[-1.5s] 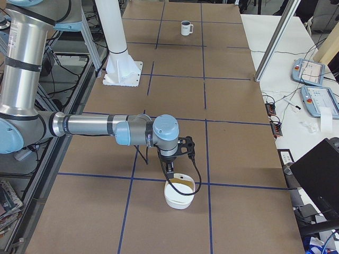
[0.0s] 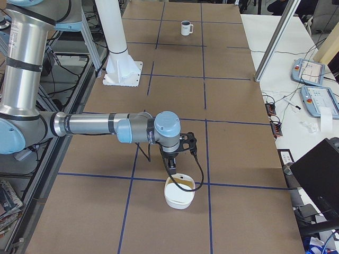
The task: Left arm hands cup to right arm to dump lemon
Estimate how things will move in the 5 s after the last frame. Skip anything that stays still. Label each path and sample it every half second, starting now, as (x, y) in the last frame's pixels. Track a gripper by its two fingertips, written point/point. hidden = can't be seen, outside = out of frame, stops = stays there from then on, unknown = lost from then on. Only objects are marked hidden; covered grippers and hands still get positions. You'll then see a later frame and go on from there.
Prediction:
white mug: (186, 28) (186, 28) (186, 28) (186, 28) (186, 28) (185, 28) (188, 24) (191, 26) (190, 35) (189, 43) (189, 45)
robot's left gripper: outside (189, 3)/(187, 7) (189, 14)/(188, 19) (188, 20)/(187, 25) (187, 23)/(186, 25) (185, 25)/(185, 26) (187, 21)/(187, 21) (191, 19)/(191, 19) (187, 29)/(187, 29) (187, 39)/(187, 39) (189, 43)/(190, 43)
robot's right gripper: (170, 152)/(172, 170) (169, 153)/(172, 171) (169, 153)/(172, 171) (169, 153)/(172, 171) (169, 154)/(172, 172) (169, 154)/(172, 172) (171, 152)/(174, 170) (181, 139)/(191, 154) (196, 116)/(209, 127) (198, 85)/(209, 93) (188, 65)/(199, 70)

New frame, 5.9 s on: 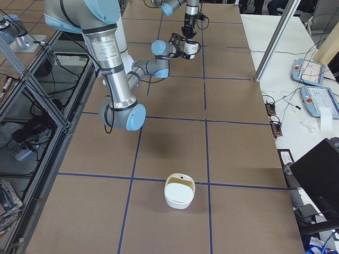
white mug: (190, 50) (187, 51) (185, 52) (184, 53) (184, 53) (184, 53) (184, 54) (189, 63) (197, 78) (194, 93) (186, 116)
robot's left gripper: (187, 44)/(187, 45) (184, 45)/(185, 46) (181, 47)/(182, 48) (180, 48)/(180, 48) (180, 48)/(180, 48) (179, 47)/(180, 48) (180, 38)/(187, 40) (184, 38)/(188, 42) (184, 38)/(184, 43) stops
robot's right gripper: (179, 52)/(189, 57) (179, 51)/(189, 57) (179, 51)/(189, 57) (179, 52)/(189, 57) (179, 52)/(189, 57) (180, 52)/(189, 57) (180, 53)/(189, 58) (182, 58)/(191, 63) (193, 78)/(201, 84) (190, 91)/(196, 101) (183, 121)/(187, 135)

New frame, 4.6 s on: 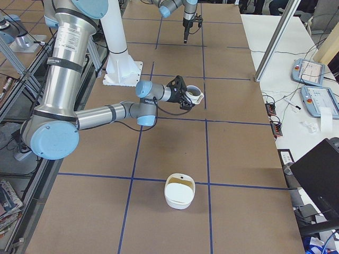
white mug: (193, 95) (185, 120) (177, 144) (177, 150) (181, 152) (183, 153) (182, 153) stops
yellow-green lemon: hidden hidden (172, 148) hidden hidden hidden hidden (180, 171) hidden hidden hidden
robot's right gripper: (189, 93)/(194, 105) (182, 125)/(186, 139) (175, 138)/(176, 155) (181, 139)/(180, 153) (187, 145)/(184, 154) (188, 148)/(185, 151) (189, 151)/(185, 148) (188, 152)/(183, 146) (188, 152)/(184, 145) (188, 151)/(183, 146) (185, 146)/(182, 149)

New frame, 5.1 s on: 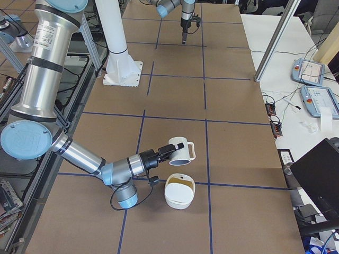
white mug: (180, 151) (180, 154) (180, 156) (182, 152) (192, 128) (201, 103) (200, 88) (195, 77) (190, 65) stops
robot's left gripper: (184, 39)/(183, 45) (184, 39)/(183, 45) (183, 38)/(183, 45) (183, 38)/(183, 44) (183, 38)/(183, 44) (184, 38)/(183, 45) (186, 37)/(187, 43) (188, 38)/(191, 43) (187, 42)/(192, 47) (186, 47)/(191, 51) (184, 51)/(189, 56)
robot's right gripper: (184, 145)/(182, 150) (180, 146)/(179, 158) (180, 150)/(181, 166) (185, 146)/(188, 164) (197, 121)/(202, 136) (200, 99)/(208, 109) (199, 85)/(207, 92) (191, 71)/(198, 77) (187, 64)/(194, 70) stops

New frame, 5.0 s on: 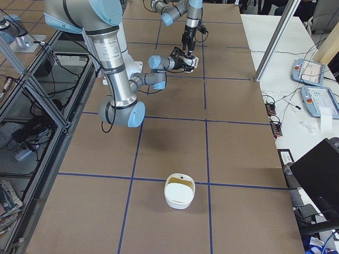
robot's left gripper: (184, 51)/(189, 56) (185, 54)/(189, 57) (186, 57)/(190, 60) (187, 58)/(189, 60) (187, 58)/(189, 60) (186, 59)/(188, 61) (186, 60)/(186, 61) (186, 60)/(186, 60) (186, 60)/(186, 60) (186, 60)/(186, 60) (190, 58)/(191, 58)

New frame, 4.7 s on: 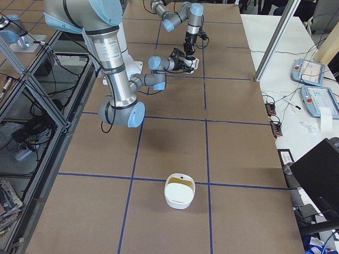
white mug: (191, 64) (195, 55) (200, 46) (203, 37) (198, 31) (192, 24) (190, 22) (189, 24) (189, 27) stops
robot's left gripper: (187, 60)/(187, 60) (195, 55)/(195, 56) (201, 46)/(201, 46) (201, 31)/(201, 31) (196, 20)/(196, 21) (191, 16)/(191, 16) (187, 18)/(187, 18) (188, 21)/(188, 21) (188, 24)/(188, 24) (187, 25)/(187, 26) (188, 20)/(188, 24)
robot's right gripper: (186, 63)/(193, 69) (186, 63)/(193, 70) (186, 62)/(194, 69) (189, 63)/(196, 69) (196, 72)/(203, 78) (203, 79)/(209, 88) (204, 87)/(211, 97) (199, 97)/(206, 107) (198, 98)/(204, 109) (198, 98)/(204, 109) (199, 101)/(205, 113)

